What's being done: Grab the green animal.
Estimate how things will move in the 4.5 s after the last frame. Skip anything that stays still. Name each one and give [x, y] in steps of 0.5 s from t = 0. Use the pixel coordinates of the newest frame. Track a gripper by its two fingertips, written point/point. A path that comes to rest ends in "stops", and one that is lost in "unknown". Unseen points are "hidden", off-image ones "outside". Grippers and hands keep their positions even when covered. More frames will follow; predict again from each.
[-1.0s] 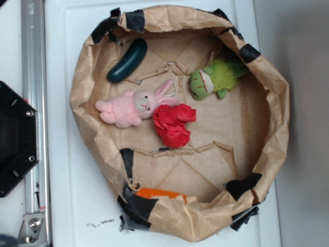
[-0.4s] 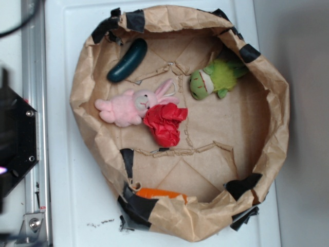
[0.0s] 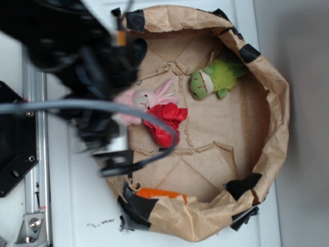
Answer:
green plush animal: [217, 79] [216, 78] [216, 82] [217, 90] [209, 108] [205, 114] [212, 120] [214, 126] [198, 131] [195, 112]
robot's right gripper: [122, 72]/[125, 128] [181, 63]/[192, 108] [217, 59]/[226, 101] [218, 76]/[220, 104] [203, 104]/[203, 126] [197, 114]/[199, 142] [222, 96]/[218, 141] [238, 132]/[222, 171] [216, 136]/[202, 167] [218, 106]/[207, 148]

